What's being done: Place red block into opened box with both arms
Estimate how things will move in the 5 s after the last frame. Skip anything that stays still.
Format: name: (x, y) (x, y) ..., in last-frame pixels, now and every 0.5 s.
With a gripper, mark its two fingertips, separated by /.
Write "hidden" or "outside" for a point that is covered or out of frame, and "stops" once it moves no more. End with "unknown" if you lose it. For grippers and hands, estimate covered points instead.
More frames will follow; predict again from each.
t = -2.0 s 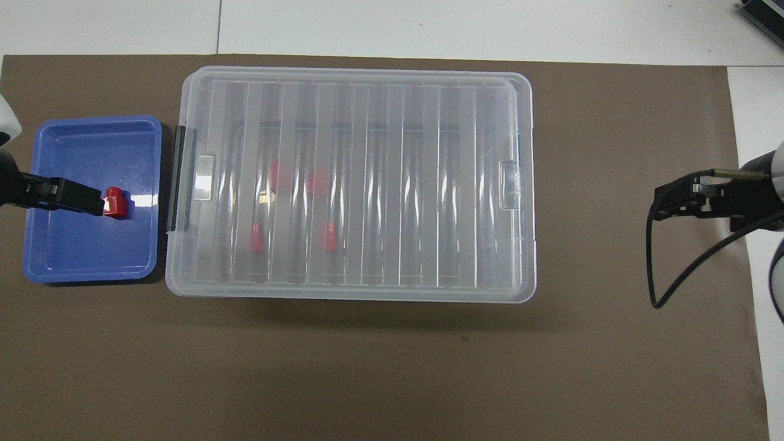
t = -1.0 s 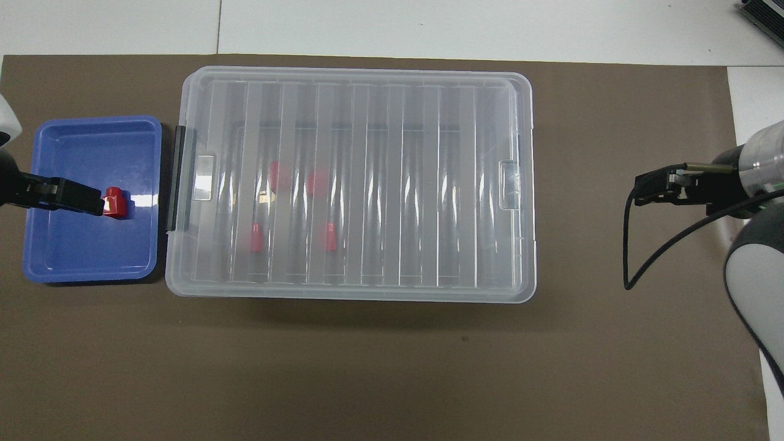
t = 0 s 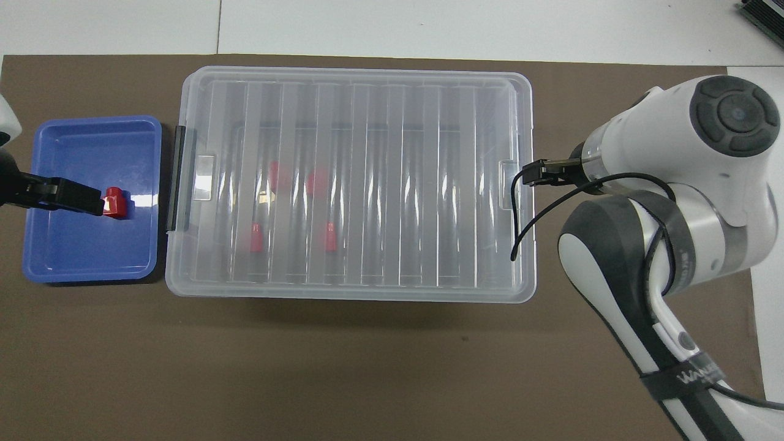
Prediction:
clear ribbed plastic lid: (355, 183) (355, 183) (360, 183) (391, 183) (428, 183) (468, 184) (490, 185) stops
robot's left gripper: (95, 206)/(27, 199) (95, 206)/(27, 199) (92, 206)/(24, 199) (91, 206)/(23, 200) (65, 205)/outside (56, 202)/outside (72, 196)/(10, 200) (83, 186)/(28, 193) (106, 195)/(57, 201) (127, 192)/(82, 197) (125, 199)/(81, 200)
robot's right gripper: (589, 181)/(536, 181) (571, 182)/(521, 183) (577, 183)/(526, 183) (608, 175)/(557, 180) (639, 170)/(590, 179) (677, 170)/(629, 184) (697, 170)/(651, 187) (701, 170)/(655, 188) (702, 171)/(656, 189) (703, 187)/(649, 195) (689, 198)/(627, 198)

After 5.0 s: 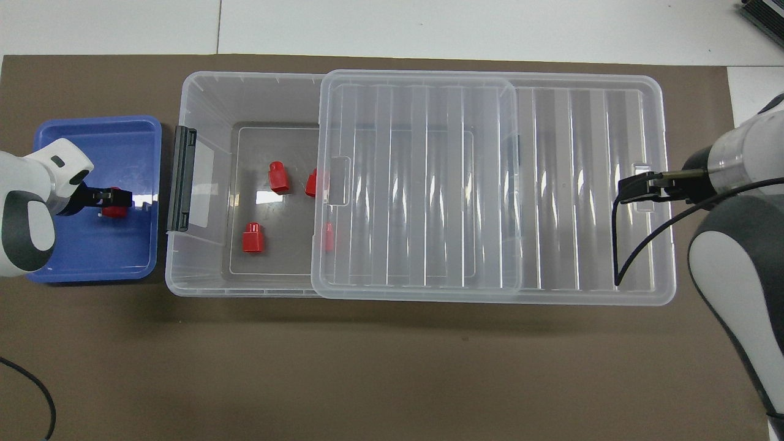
red block: (115, 203) (115, 203) (110, 203) (73, 190) (100, 190) (172, 190) (232, 191) (259, 203) (277, 210) (283, 214) (283, 217)
robot's left gripper: (125, 199)/(81, 200) (127, 202)/(87, 203) (119, 206)/(103, 206) (80, 188)/(62, 189) (113, 186)/(93, 191) (190, 184)/(169, 192) (251, 181)/(231, 189) (274, 197)/(257, 204) (282, 208)/(265, 213) (290, 210)/(274, 215) (289, 216)/(274, 220)
robot's right gripper: (687, 197)/(626, 198) (731, 201)/(661, 195) (737, 207)/(667, 201) (737, 213)/(666, 207) (736, 215)/(665, 207) (736, 215)/(666, 208) (740, 216)/(669, 208) (740, 217)/(669, 209) (740, 218)/(669, 210) (739, 220)/(668, 212) (742, 211)/(674, 201)

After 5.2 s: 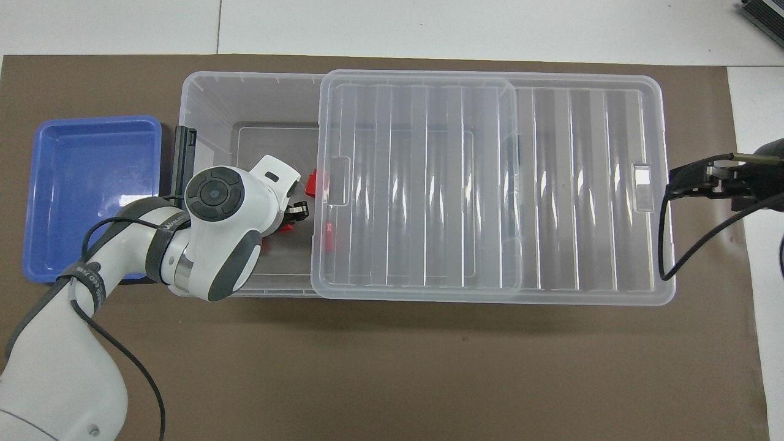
clear ribbed plastic lid: (492, 186) (492, 186) (492, 186) (492, 186) (492, 186) (483, 186) (457, 185) (427, 184) (390, 183) (370, 183) (364, 183)
robot's left gripper: (289, 217)/(274, 220) (295, 216)/(267, 223) (298, 215)/(263, 224) (299, 213)/(264, 223) (288, 206)/(249, 217) (256, 180)/(205, 199) (153, 176)/(93, 184) (63, 193)/(2, 187) (67, 195)/(8, 186) (48, 188)/outside (77, 193)/(8, 171)
robot's right gripper: (736, 204)/(672, 194) (707, 185)/(695, 182) (690, 171)/(690, 171) (680, 170)/(679, 170) (677, 169)/(676, 169) (670, 169)/(669, 169) (639, 166)/(638, 166) (609, 168)/(608, 168) (571, 175)/(570, 175) (550, 180)/(550, 180) (543, 182)/(542, 182)

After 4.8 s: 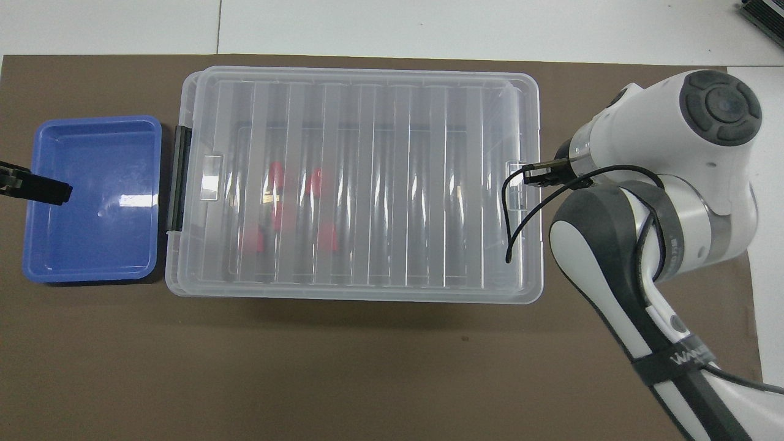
robot's left gripper: (59, 191)/outside (86, 195)/(18, 172) (88, 210)/(22, 187) (86, 215)/(19, 192) (76, 214)/(8, 192) stops
robot's right gripper: (543, 181)/(542, 182) (543, 181)/(543, 181) (556, 176)/(556, 176) (553, 178)/(552, 179) (544, 184)/(544, 184) (537, 186)/(537, 186) (563, 182)/(563, 182) (622, 184)/(595, 180) (709, 187)/(645, 173) (727, 200)/(659, 186) (728, 214)/(659, 201)

